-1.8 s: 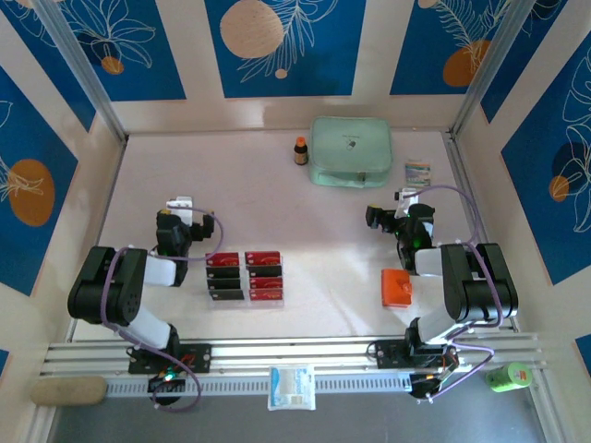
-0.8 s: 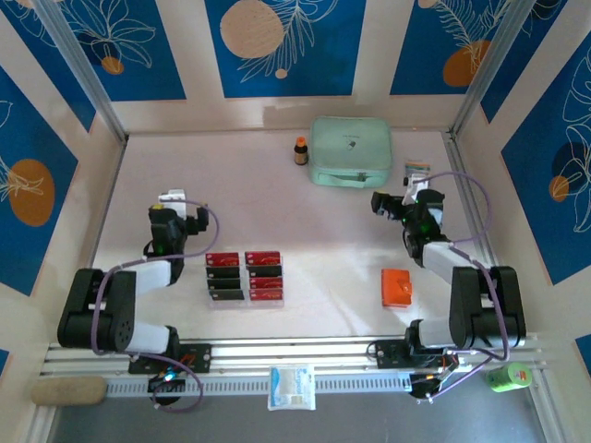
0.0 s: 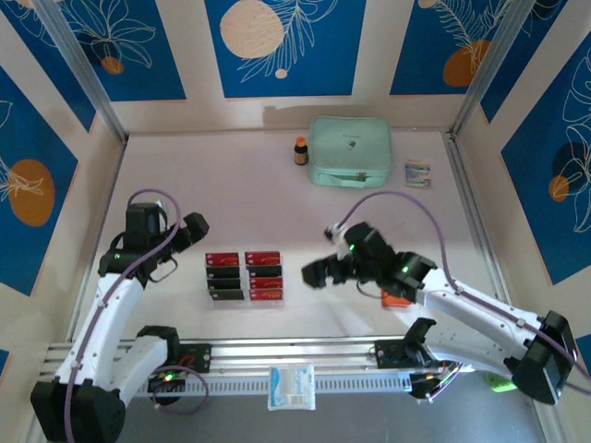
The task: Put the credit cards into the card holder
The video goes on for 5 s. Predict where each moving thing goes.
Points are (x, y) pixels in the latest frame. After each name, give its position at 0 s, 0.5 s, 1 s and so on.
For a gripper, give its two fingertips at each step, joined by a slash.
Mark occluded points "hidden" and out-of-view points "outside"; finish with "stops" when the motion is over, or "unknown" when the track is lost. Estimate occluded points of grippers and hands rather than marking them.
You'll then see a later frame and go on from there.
clear rack of red and black cards: (245, 279) (245, 279) (245, 279) (245, 278) (249, 276) (258, 262) (274, 244) (281, 234) (286, 228) (288, 223) (289, 223)
robot's left gripper: (174, 242)/(201, 224) (195, 266)/(216, 245) (198, 263)/(219, 244) (202, 261)/(223, 242) (211, 261)/(233, 244) (220, 256)/(244, 240) (235, 241)/(258, 226) (251, 219)/(274, 204) (248, 216)/(272, 201) (237, 222)/(262, 210) (250, 228)/(275, 219)
robot's right gripper: (306, 269)/(332, 258) (298, 320)/(323, 300) (286, 313)/(312, 294) (286, 304)/(313, 287) (286, 300)/(314, 284) (295, 280)/(325, 269) (314, 256)/(344, 251) (322, 247)/(352, 245) (327, 248)/(357, 247) (330, 247)/(361, 247) (339, 240)/(369, 244)

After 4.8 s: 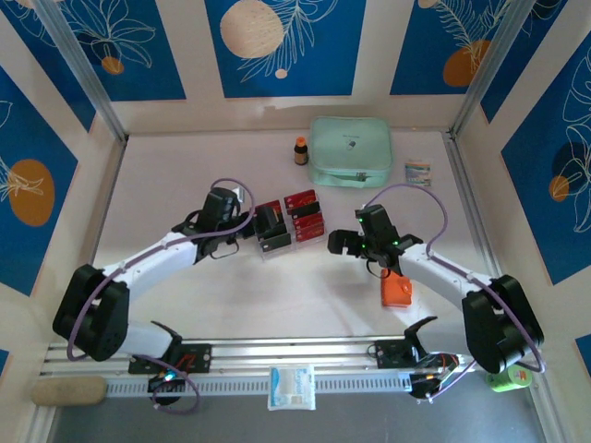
clear rack of red and black cards: (288, 223) (290, 223) (301, 215) (306, 213) stops
orange card holder: (396, 288) (396, 288) (396, 288) (396, 288) (396, 288) (392, 286) (391, 285) (387, 283) (383, 279) (380, 276) (380, 276)
robot's left gripper: (247, 228)/(273, 219) (252, 227)/(278, 218) (265, 212)/(290, 202) (270, 206)/(295, 198) (251, 204)/(278, 199) (247, 208)/(274, 203) (247, 213)/(274, 208) (248, 215)/(275, 211) (249, 216)/(275, 211) stops
robot's right gripper: (336, 242)/(366, 244) (345, 239)/(375, 245) (356, 241)/(383, 255) (370, 240)/(395, 260) (398, 260)/(420, 287) (378, 266)/(402, 291) (363, 258)/(388, 280) (387, 274)/(409, 301) (366, 273)/(391, 295) (367, 280)/(389, 301) (375, 284)/(389, 298)

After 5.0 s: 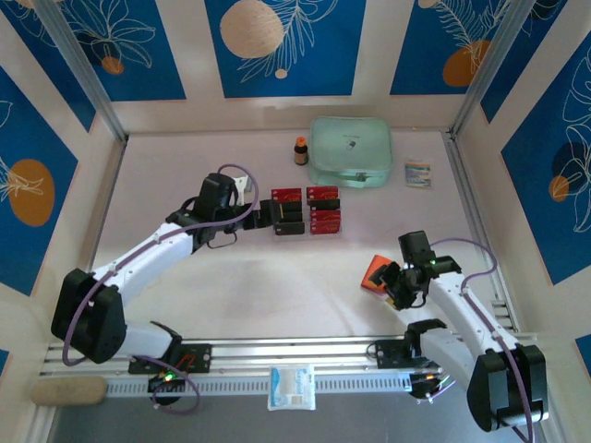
orange card holder: (380, 276) (380, 276) (379, 275) (366, 265) (303, 243) (277, 231) (269, 227) (267, 224) (265, 224) (263, 229) (261, 233)
robot's left gripper: (253, 217)/(279, 212) (254, 217)/(280, 213) (257, 218)/(283, 214) (257, 219)/(282, 213) (247, 227)/(269, 217) (252, 220)/(263, 208) (257, 216)/(262, 207) (258, 214)/(262, 206) (258, 207)/(259, 205) (257, 206)/(257, 205) (254, 213)/(255, 212)
robot's right gripper: (375, 284)/(388, 298) (381, 285)/(391, 296) (379, 285)/(386, 293) (373, 278)/(373, 278) (311, 252)/(311, 252) (284, 240)/(284, 240) (279, 236)/(279, 236) (276, 233)/(276, 233) (275, 232)/(275, 232) (285, 235)/(292, 238) (269, 223)/(288, 224)

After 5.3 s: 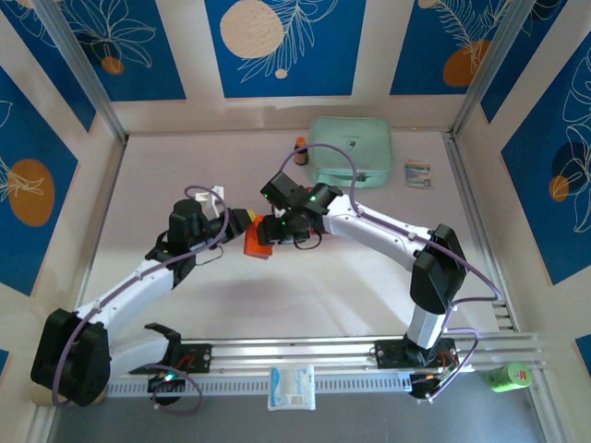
orange card holder: (260, 236) (261, 235) (262, 234) (262, 234) (264, 236) (268, 233) (272, 216) (272, 199) stops
robot's left gripper: (253, 215)/(253, 215) (254, 215)/(254, 215) (254, 213)/(255, 212) (255, 213)/(256, 213) (256, 216)/(256, 215) (258, 213)/(258, 213) (257, 197)/(258, 196) (253, 181)/(253, 180) stops
robot's right gripper: (266, 239)/(285, 237) (290, 243)/(295, 242) (293, 239)/(300, 239) (270, 232)/(281, 231) (275, 236)/(275, 236) (311, 251)/(311, 251) (314, 233)/(328, 239) (303, 217)/(311, 225) (293, 212)/(300, 221) (291, 209)/(297, 218) (292, 208)/(297, 216)

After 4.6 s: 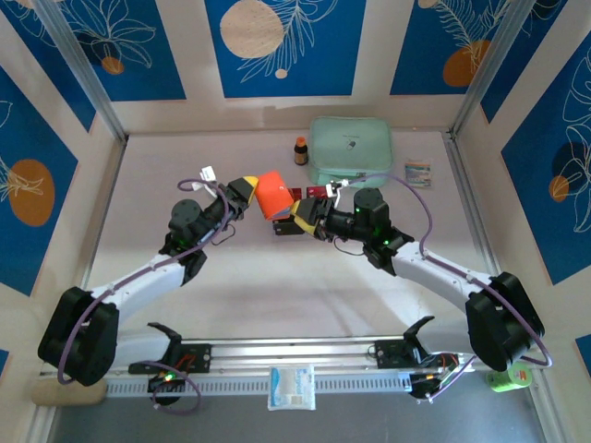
orange card holder: (274, 196) (274, 196) (274, 196) (274, 196) (274, 196) (281, 209) (288, 222) (294, 232) (297, 237) (292, 247) (285, 260)
robot's left gripper: (256, 180)/(256, 180) (256, 180)/(256, 180) (256, 181)/(256, 180) (256, 181)/(256, 180) (256, 181)/(256, 180) (258, 196)/(269, 181) (275, 198)/(306, 200) (275, 209)/(307, 222) (258, 217)/(290, 232) (242, 245)/(272, 261) (243, 250)/(272, 265)
robot's right gripper: (291, 209)/(297, 218) (293, 207)/(298, 215) (291, 207)/(296, 216) (287, 206)/(291, 215) (285, 206)/(285, 208) (297, 216)/(297, 216) (305, 233)/(305, 233) (307, 234)/(307, 234) (313, 239)/(314, 239) (313, 247)/(313, 247) (302, 260)/(302, 260)

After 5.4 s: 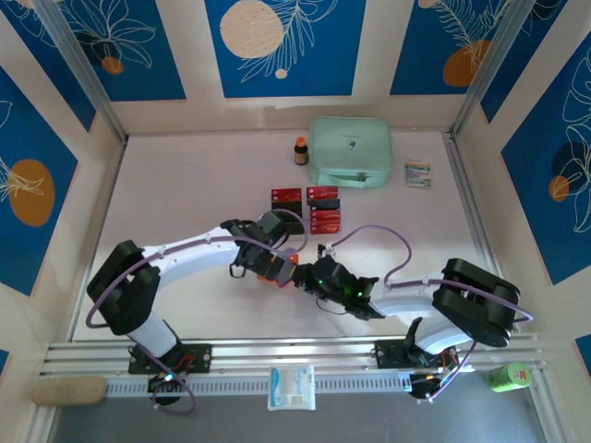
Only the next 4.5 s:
robot's left gripper: (241, 252)/(270, 268) (233, 256)/(261, 274) (235, 255)/(261, 274) (234, 252)/(261, 271) (234, 248)/(262, 266) (233, 249)/(261, 267) (230, 254)/(259, 270) stops
robot's right gripper: (295, 270)/(295, 271) (294, 275)/(295, 276) (293, 276)/(297, 278) (305, 262)/(317, 269) (293, 264)/(310, 269) (298, 271)/(310, 274) (313, 274)/(317, 275) (316, 274)/(316, 274) (309, 266)/(309, 266) (312, 273)/(313, 273)

